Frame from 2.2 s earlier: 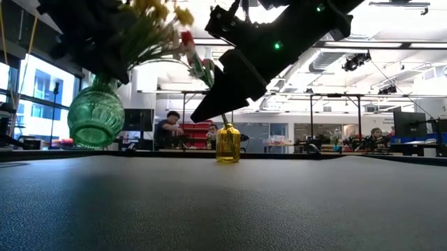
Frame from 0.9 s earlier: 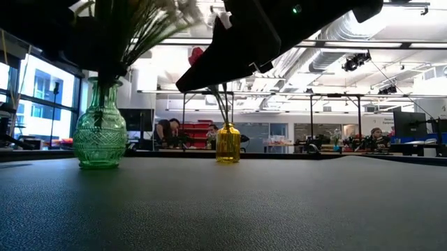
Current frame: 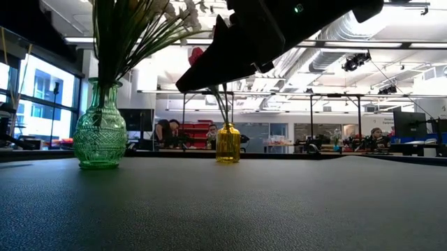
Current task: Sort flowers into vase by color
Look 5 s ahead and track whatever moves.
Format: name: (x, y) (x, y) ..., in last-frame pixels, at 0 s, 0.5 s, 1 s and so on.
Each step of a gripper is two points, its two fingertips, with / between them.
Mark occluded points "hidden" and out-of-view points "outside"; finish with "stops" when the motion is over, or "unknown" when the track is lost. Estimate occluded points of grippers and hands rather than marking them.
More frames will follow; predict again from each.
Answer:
green glass vase: (100, 126) (100, 126) (99, 126) (98, 126) (84, 126) (42, 124) (13, 121) hidden hidden hidden hidden
yellow and white flower bunch: (129, 33) (129, 33) (128, 33) (128, 33) (116, 33) (93, 33) (74, 30) (70, 7) hidden hidden hidden
left gripper: (74, 60)/(77, 47) (68, 91)/(78, 86) (86, 93)/(92, 89) (103, 95)/(107, 91) (100, 96)/(102, 92) (61, 92)/(65, 87) (34, 83)/(38, 78) outside outside outside outside
right gripper: (176, 84)/(182, 92) (177, 84)/(183, 92) (176, 83)/(186, 91) (175, 82)/(189, 90) (183, 64)/(199, 75) (195, 38)/(211, 52) (194, 37)/(210, 52) (190, 31)/(206, 45) (188, 27)/(204, 42) (186, 24)/(202, 40) (185, 20)/(200, 37)

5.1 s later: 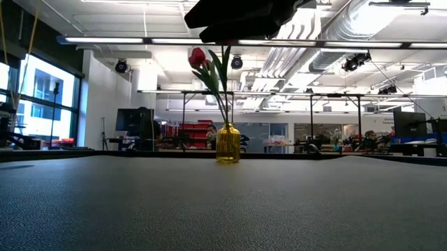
left gripper: outside outside outside outside outside outside (105, 0)/(106, 0) (99, 7)/(99, 6) (101, 11)/(101, 9) (104, 16)/(103, 13) (106, 24)/(105, 22)
right gripper: (184, 20)/(200, 37) outside outside outside outside (341, 10)/(343, 12) (355, 0)/(357, 0) (354, 12)/(356, 14) (362, 37)/(363, 40) (360, 52)/(362, 55) (353, 59)/(354, 61)

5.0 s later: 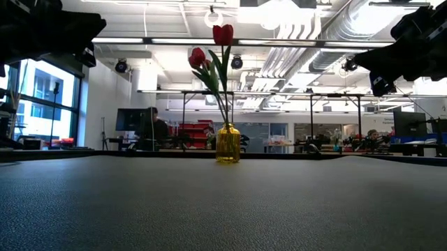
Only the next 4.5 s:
left gripper: (106, 24)/(105, 22) (105, 30)/(105, 27) (104, 29)/(103, 26) (101, 25)/(100, 23) (96, 22)/(96, 19) (97, 23)/(96, 20) (97, 26)/(96, 23) (106, 48)/(105, 45) (108, 53)/(107, 50) (108, 53)/(107, 50)

